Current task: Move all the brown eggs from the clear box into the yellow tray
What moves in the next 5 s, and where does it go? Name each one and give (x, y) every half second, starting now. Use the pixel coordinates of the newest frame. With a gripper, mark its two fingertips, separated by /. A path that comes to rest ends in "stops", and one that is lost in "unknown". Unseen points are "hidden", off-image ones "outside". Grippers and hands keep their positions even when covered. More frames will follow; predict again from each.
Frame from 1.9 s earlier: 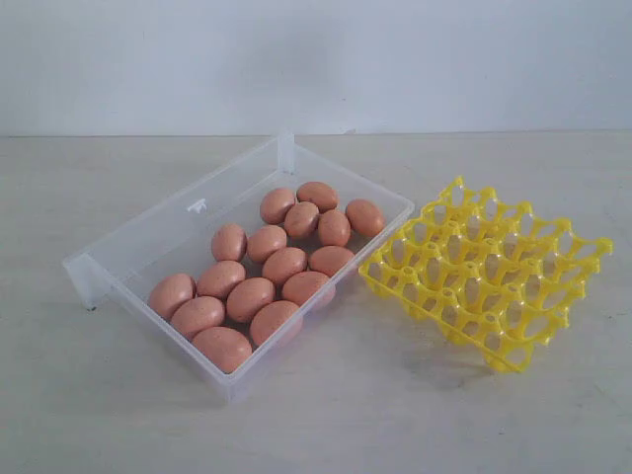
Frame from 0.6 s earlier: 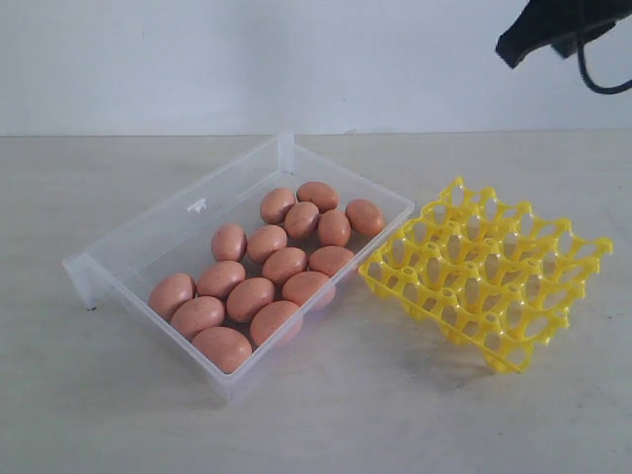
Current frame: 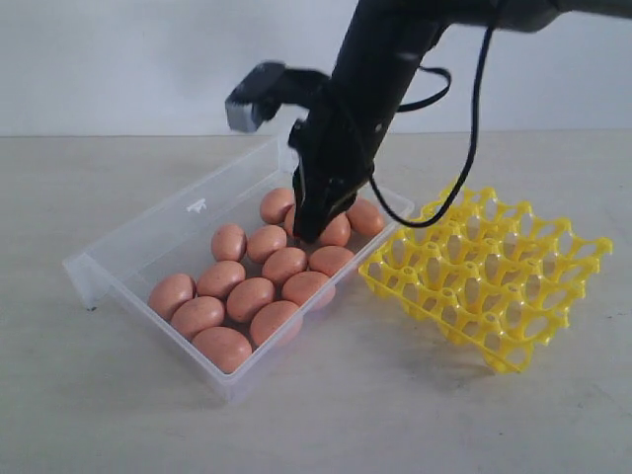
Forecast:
brown egg: (308, 290) (308, 290) (308, 290) (309, 289) (310, 283) (312, 276) (269, 240) (327, 192) (558, 87) (466, 132) (467, 164)
brown egg: (284, 266) (284, 266) (284, 266) (278, 259) (277, 255) (278, 254) (259, 247) (275, 269) stops
brown egg: (267, 243) (267, 243) (267, 243) (258, 237) (254, 235) (253, 235) (234, 230) (267, 239) stops
brown egg: (228, 243) (228, 243) (228, 243) (219, 243) (216, 243) (214, 244) (196, 249) (188, 259) stops
robot's right gripper: (303, 230)/(303, 230) (293, 268)/(298, 240) (282, 273)/(284, 244) (294, 296)/(295, 267) (296, 295)/(302, 267) (293, 287)/(303, 261) (241, 241)/(262, 220) (302, 170)/(335, 151) (556, 49)/(589, 72) (453, 109)/(469, 120) (454, 160)/(473, 163)

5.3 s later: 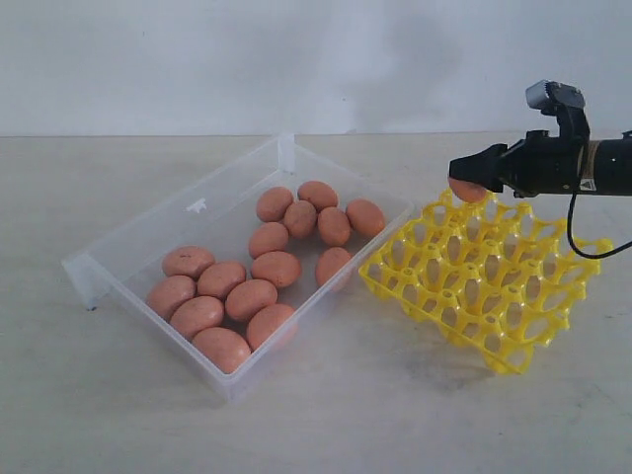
robot's right gripper: (452, 168)/(470, 169) (446, 178)/(464, 177) (446, 173)/(463, 173) (445, 170)/(463, 169) (442, 171)/(468, 166) (471, 59)/(480, 55) outside outside (256, 200)/(256, 200) (207, 252)/(217, 242) (241, 296)/(242, 257)

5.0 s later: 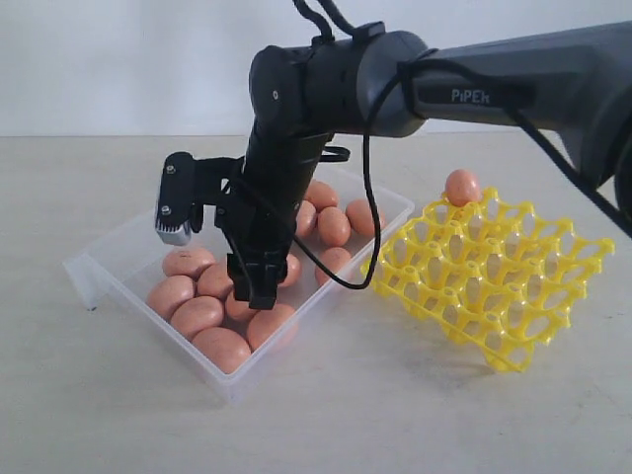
brown egg: (251, 299) hidden hidden hidden (472, 85) hidden (585, 1) (542, 98) (517, 161) (511, 185) (493, 189)
brown egg: (275, 269) (277, 269) (281, 269) (283, 280) (286, 293) stops
brown egg: (221, 280) (217, 281) (219, 282) (227, 286) (234, 290) stops
robot's right gripper: (241, 296)/(242, 257) (245, 317)/(242, 279) (246, 323)/(246, 290) (226, 256)/(240, 224) (355, 117)/(398, 110) outside outside (532, 72)/(549, 84) (498, 135)/(509, 147) (493, 167)/(509, 171) (473, 179)/(492, 178)

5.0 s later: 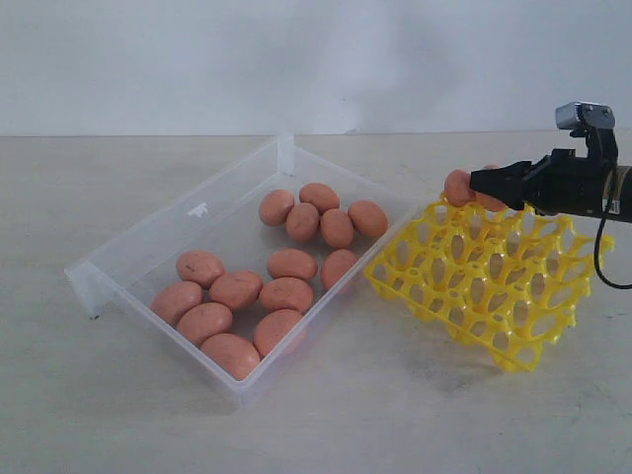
brown egg: (493, 189) (495, 195) (498, 201) stops
brown egg: (286, 295) (286, 295) (286, 295) (286, 295) (286, 295) (286, 295) (286, 295) (286, 295) (290, 294) (310, 277) (396, 193)
brown egg: (279, 333) (279, 333) (279, 333) (279, 333) (279, 333) (279, 333) (279, 333) (279, 333) (276, 332) (274, 329) (274, 317)
robot's right gripper: (473, 179)/(492, 178) (479, 188)/(500, 187) (475, 182)/(497, 181) (494, 77)/(512, 75) (214, 128)/(215, 127) (281, 230)/(281, 230) (284, 283)/(286, 260) (272, 301)/(276, 265) (279, 317)/(283, 288) (281, 311)/(290, 283) (308, 179)/(334, 159)

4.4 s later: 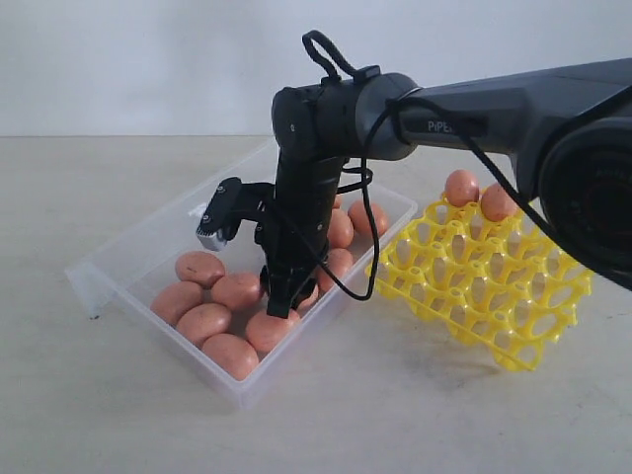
brown egg: (293, 293) (379, 210) (431, 160) hidden (574, 143) (551, 189) (539, 214) stops
brown egg: (274, 331) (274, 320) stops
brown egg: hidden hidden (289, 262) (281, 274) (280, 277) (283, 277) (284, 277) (281, 279) stops
robot's right gripper: (281, 314)/(289, 285) (273, 195)/(295, 170) (506, 79)/(548, 81) outside/(628, 20) (543, 134)/(559, 142) (525, 199)/(547, 190) (520, 211)/(544, 203) (516, 194)/(548, 184) (558, 69)/(559, 69) (342, 122)/(342, 122) (259, 159)/(259, 159)

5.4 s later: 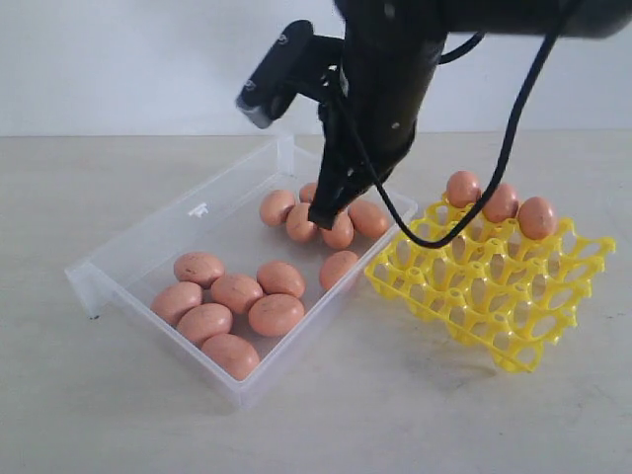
brown egg: (275, 315) (275, 315) (275, 315) (275, 315) (286, 272) (453, 112) hidden hidden hidden (577, 167) (571, 217)
brown egg: (279, 279) (279, 279) hidden hidden (281, 277) (279, 284) (293, 288) (303, 292) (298, 298) (293, 308) (290, 322)
robot's right gripper: (348, 187)/(348, 187) (276, 298)/(278, 264) (264, 332)/(267, 295) (268, 338)/(270, 305) (262, 278)/(281, 249) (422, 109)/(460, 97) (621, 22)/outside outside (576, 56)/(594, 64) (550, 174)/(573, 168) (548, 219)/(572, 215)

